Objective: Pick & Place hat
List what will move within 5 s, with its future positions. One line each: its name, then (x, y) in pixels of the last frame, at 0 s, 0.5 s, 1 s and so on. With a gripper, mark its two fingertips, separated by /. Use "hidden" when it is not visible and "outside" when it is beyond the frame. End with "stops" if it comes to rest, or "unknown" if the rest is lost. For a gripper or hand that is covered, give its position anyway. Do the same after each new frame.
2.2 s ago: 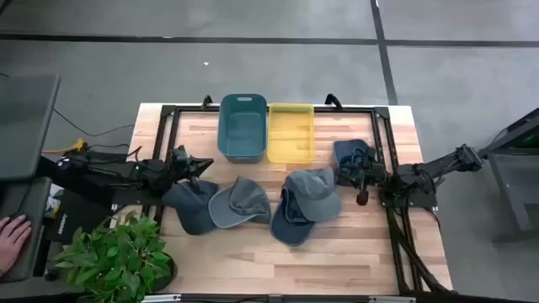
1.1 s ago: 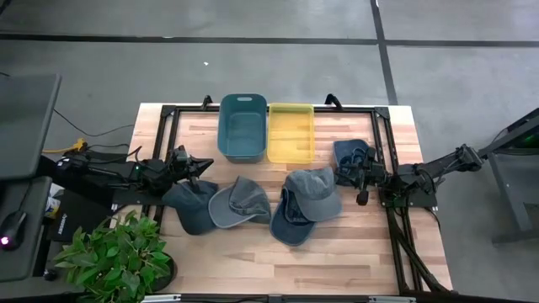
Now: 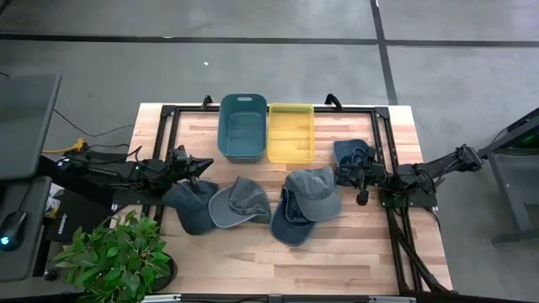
robot's left gripper: (213, 161)/(213, 161) (211, 154)/(211, 155) (211, 153)/(211, 154) (210, 152)/(210, 152) (202, 139)/(204, 141) (200, 145)/(205, 152) (205, 155)/(211, 157) (195, 183)/(204, 181) (188, 195)/(198, 193) (180, 196)/(198, 190) (178, 198)/(196, 191)

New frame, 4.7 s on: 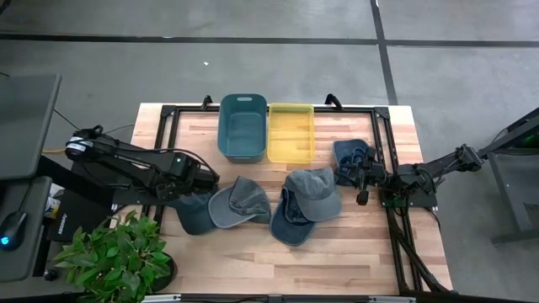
dark blue-gray cap: (192, 207) (192, 207) (192, 207) (192, 207) (192, 207) (192, 208) (193, 198) (194, 188) (196, 180) (212, 172) (235, 163)
robot's left gripper: (179, 195)/(198, 189) (178, 197)/(197, 190) (181, 196)/(198, 190) (185, 202)/(198, 197) (191, 199)/(192, 199) (193, 199)/(194, 199) (186, 188)/(186, 188) (192, 179)/(192, 179) (195, 171)/(195, 171) (203, 160)/(203, 160) (229, 149)/(229, 149)

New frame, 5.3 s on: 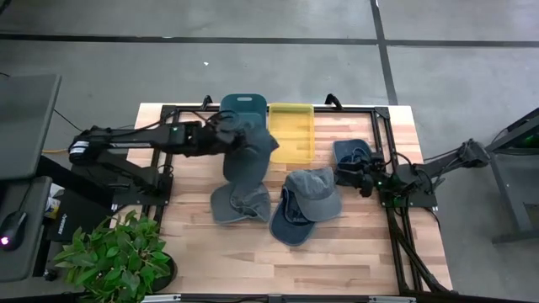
dark blue-gray cap: (249, 157) (270, 140) (283, 130) (290, 126) (291, 125) (291, 125) (294, 125) (298, 125) (297, 134) (295, 128) (291, 128)
robot's left gripper: (248, 139)/(248, 139) (269, 128)/(269, 128) (285, 114)/(285, 114) (287, 111)/(287, 111) (289, 111)/(289, 111) (290, 111)/(290, 111) (290, 112)/(290, 112) (288, 112)/(292, 115) (266, 105)/(274, 111) (279, 117)/(284, 123) (288, 120)/(289, 126)
robot's right gripper: (337, 171)/(337, 165) (333, 163)/(333, 158) (311, 158)/(314, 155) (296, 151)/(301, 148) (296, 146)/(300, 144) (296, 147)/(298, 146) (296, 146)/(296, 146) (296, 148)/(296, 148) (296, 154)/(296, 154) (301, 145)/(301, 145) (298, 142)/(298, 142)

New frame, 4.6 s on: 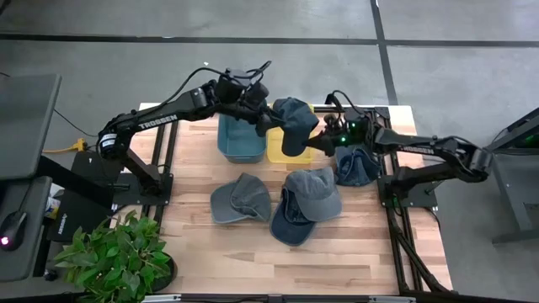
robot's right gripper: (302, 143)/(302, 143) (297, 142)/(297, 142) (297, 141)/(297, 141) (298, 136)/(299, 137) (304, 137)/(305, 138) (303, 131)/(306, 133) (302, 132)/(307, 135) (300, 130)/(309, 131) (310, 132)/(321, 129) (309, 131)/(312, 123) (306, 125)/(306, 125)

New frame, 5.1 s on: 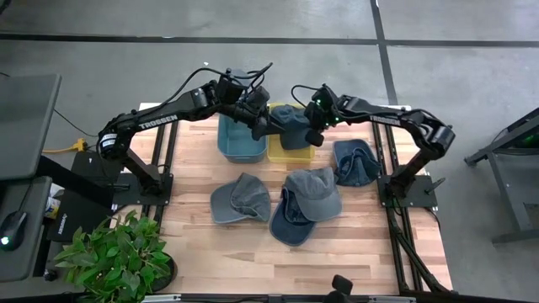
robot's left gripper: (283, 126)/(285, 131) (283, 125)/(285, 131) (283, 125)/(286, 130) (284, 124)/(286, 129) (284, 124)/(286, 130) (282, 127)/(284, 132) (277, 147)/(280, 154) (278, 174)/(283, 181) (276, 187)/(283, 192) (277, 190)/(285, 194) (276, 191)/(288, 198)
robot's right gripper: (306, 127)/(307, 127) (297, 132)/(297, 132) (294, 136)/(294, 136) (294, 137)/(294, 137) (296, 138)/(296, 138) (325, 145)/(325, 145) (336, 156)/(336, 156) (341, 155)/(341, 155) stops

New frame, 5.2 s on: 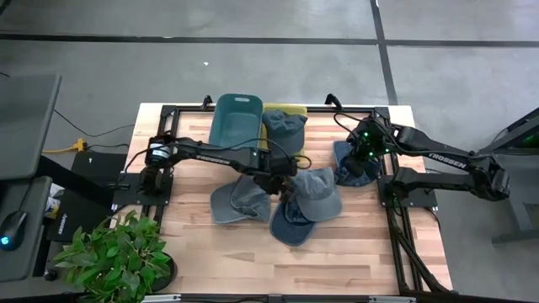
navy cap with light trim: (295, 215) (295, 215) (292, 215) (290, 212) (291, 201) (293, 189) (297, 176) (305, 161) (313, 146) (319, 138) (326, 130)
gray cap: (314, 194) (314, 194) (313, 194) (312, 196) (316, 189) (320, 180) (326, 177) (332, 181) (338, 186) stops
robot's left gripper: (277, 195)/(289, 202) (275, 201)/(284, 207) (277, 204)/(278, 204) (278, 201)/(278, 201) (277, 181)/(277, 181) (275, 165)/(275, 165) (279, 167)/(280, 167) (287, 157)/(287, 157) (291, 142)/(291, 142) (295, 135)/(295, 135) (302, 129)/(302, 130)
robot's right gripper: (343, 158)/(343, 158) (343, 158)/(343, 158) (343, 158)/(343, 158) (343, 158)/(343, 157) (348, 155)/(348, 155) (346, 156)/(346, 156) (346, 155)/(346, 155) (345, 152)/(345, 152) (343, 155)/(345, 152) (340, 157)/(341, 149) (331, 149)/(333, 141)

